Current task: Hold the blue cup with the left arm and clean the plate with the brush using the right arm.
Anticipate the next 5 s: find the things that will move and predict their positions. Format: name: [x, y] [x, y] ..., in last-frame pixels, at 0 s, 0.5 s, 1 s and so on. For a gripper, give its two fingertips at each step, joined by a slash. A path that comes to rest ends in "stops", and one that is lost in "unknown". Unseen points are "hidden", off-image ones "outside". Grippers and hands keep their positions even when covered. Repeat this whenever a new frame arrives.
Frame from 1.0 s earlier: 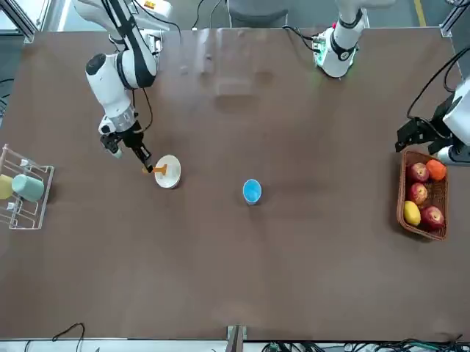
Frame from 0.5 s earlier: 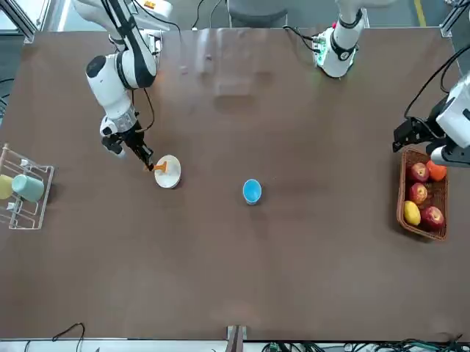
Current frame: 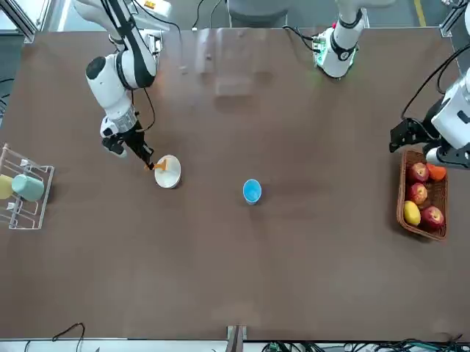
orange brush: [158, 166] [157, 166] [156, 167] [160, 167] [161, 168] [161, 172] [160, 180] stops
left gripper: [151, 169]/[154, 166] [150, 170]/[153, 166] [148, 170]/[151, 166] [151, 170]/[154, 166] [153, 171]/[155, 168] [153, 173]/[156, 169] [153, 175]/[157, 171] [155, 177]/[159, 173] [155, 179]/[159, 175] [150, 179]/[153, 175] [144, 180]/[147, 175]

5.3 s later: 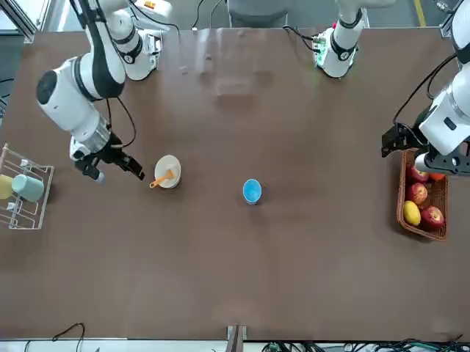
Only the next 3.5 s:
left gripper: [141, 180]/[144, 175] [122, 177]/[126, 171] [104, 174]/[108, 167] [84, 165]/[88, 158] [64, 148]/[68, 140] [55, 136]/[58, 127] [52, 129]/[55, 121] [50, 125]/[53, 117]

